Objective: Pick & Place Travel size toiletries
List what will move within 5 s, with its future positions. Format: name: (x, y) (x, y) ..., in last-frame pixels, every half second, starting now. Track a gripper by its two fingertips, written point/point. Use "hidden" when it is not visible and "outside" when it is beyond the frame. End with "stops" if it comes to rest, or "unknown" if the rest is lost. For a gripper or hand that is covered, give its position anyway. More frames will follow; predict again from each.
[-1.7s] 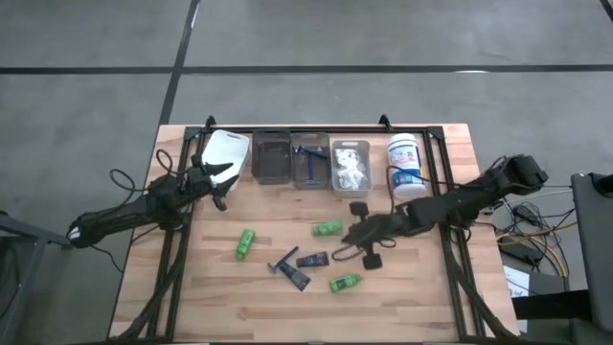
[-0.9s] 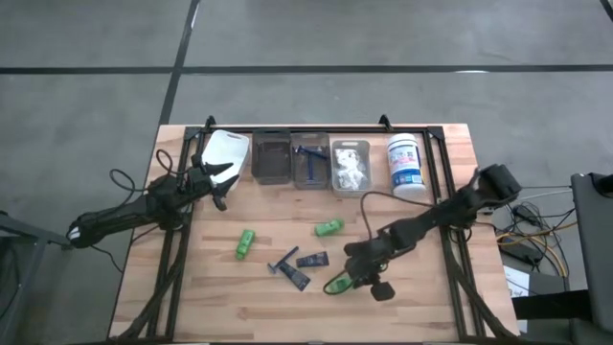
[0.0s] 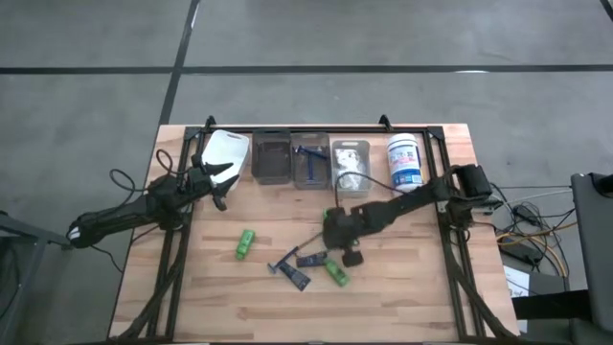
robot's right gripper: (331, 244)/(331, 244) (340, 233)/(340, 233) (327, 216)/(327, 216) (328, 218)/(319, 211) (327, 220)/(316, 207) (327, 221)/(316, 210) (323, 222)/(312, 215) (328, 217)/(317, 213) (330, 215)/(318, 212) (334, 210)/(318, 208) (333, 210)/(318, 209)

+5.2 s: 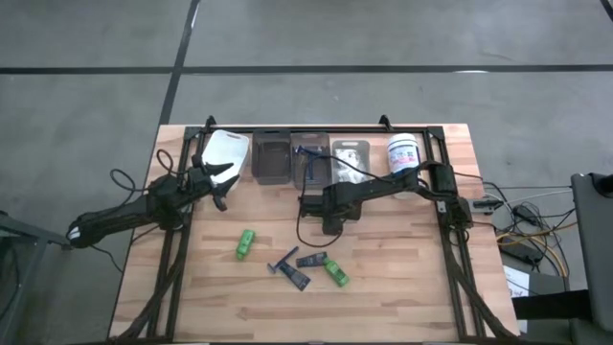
small green bottle: hidden hidden hidden hidden (300, 229) (286, 228) (276, 226) (272, 219) (274, 208) (274, 195) hidden
robot's right gripper: (334, 210)/(321, 209) (332, 211)/(323, 210) (325, 217)/(315, 215) (319, 224)/(310, 222) (306, 234)/(296, 231) (287, 238)/(278, 231) (271, 233)/(265, 225) (268, 230)/(264, 220) (271, 219)/(268, 208) (271, 196)/(271, 185) (274, 182)/(275, 172)

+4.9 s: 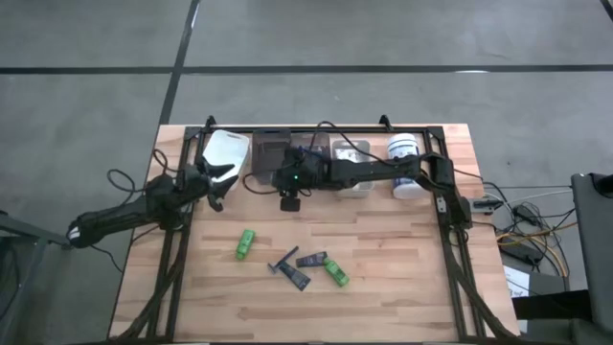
small green bottle: hidden hidden hidden hidden hidden hidden (272, 173) (269, 154) (274, 145) (283, 141) (283, 142)
robot's left gripper: (234, 166)/(238, 176) (251, 171)/(254, 182) (270, 173)/(272, 185) (272, 172)/(274, 184) (273, 176)/(274, 185) (275, 177)/(276, 183) (273, 169)/(274, 174) (267, 146)/(270, 151) (271, 135)/(275, 139) (281, 130)/(285, 134) (282, 131)/(286, 134)
robot's right gripper: (274, 184)/(275, 174) (272, 187)/(273, 177) (273, 190)/(273, 180) (272, 190)/(272, 180) (272, 190)/(272, 180) (273, 191)/(273, 179) (284, 185)/(285, 167) (294, 189)/(295, 168) (315, 191)/(317, 170) (332, 194)/(333, 176) (336, 196)/(337, 181)

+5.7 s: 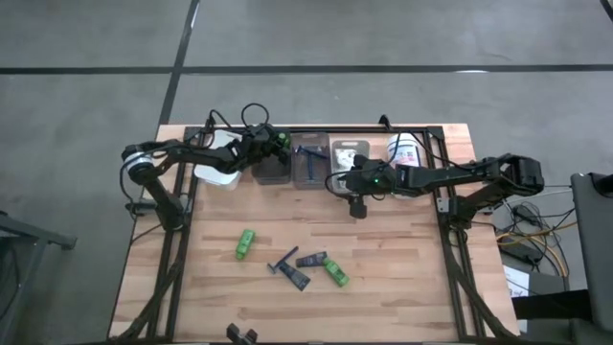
robot's left gripper: (281, 133)/(286, 136) (279, 130)/(288, 136) (279, 125)/(289, 132) (280, 143)/(287, 154) (279, 168)/(284, 181) (279, 168)/(284, 180) (284, 186)/(286, 200) (284, 212)/(283, 226) (282, 223)/(280, 238) (280, 231)/(277, 246) (279, 233)/(275, 247)
robot's right gripper: (335, 195)/(337, 181) (335, 196)/(337, 180) (335, 198)/(338, 179) (333, 203)/(335, 183) (333, 220)/(333, 202) (334, 220)/(334, 205) (337, 242)/(339, 228) (337, 256)/(342, 243) (337, 267)/(343, 254) (331, 275)/(336, 262) (336, 276)/(344, 260)

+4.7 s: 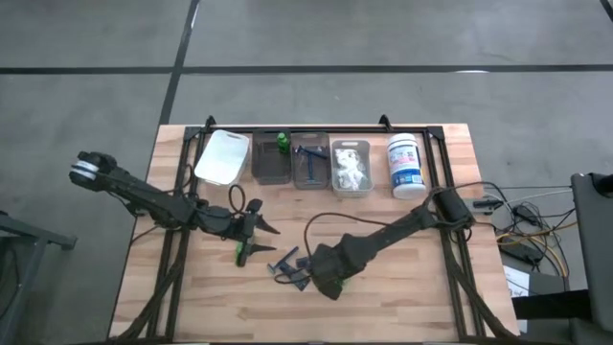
small green bottle: (336, 272) (336, 272) (336, 272) hidden (313, 235) (313, 235) (313, 235) (313, 234) (310, 228) (297, 196) (281, 160)
robot's left gripper: (279, 232)/(276, 247) (278, 233)/(275, 247) (279, 229)/(276, 244) (279, 227)/(277, 242) (287, 226)/(285, 241) (305, 230)/(302, 245) (310, 230)/(307, 244) (309, 234)/(308, 241) (304, 224)/(303, 231) (290, 189)/(290, 195) (273, 151)/(274, 158)
robot's right gripper: (332, 277)/(339, 262) (339, 276)/(346, 260) (340, 272)/(341, 264) (333, 257)/(333, 247) (319, 245)/(320, 236) (318, 246)/(318, 237) (317, 246)/(316, 237) (318, 247)/(317, 237) (323, 247)/(322, 231) (342, 233)/(341, 214) (349, 226)/(350, 209)

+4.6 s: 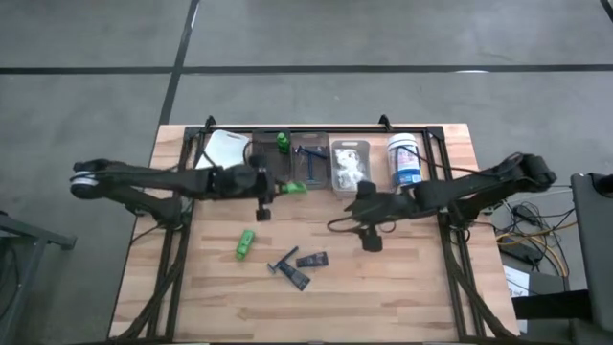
small green bottle: (292, 188) (279, 153) (279, 157) (279, 160) hidden hidden hidden hidden hidden (283, 158) (283, 158)
robot's left gripper: (285, 180)/(286, 187) (270, 146)/(272, 153) (275, 147)/(276, 153) (280, 152)/(281, 158) (283, 152)/(283, 158) (282, 151)/(282, 158) (284, 150)/(285, 156) (286, 144)/(287, 151) (281, 135)/(283, 142) (254, 166)/(256, 173) (248, 219)/(249, 226)

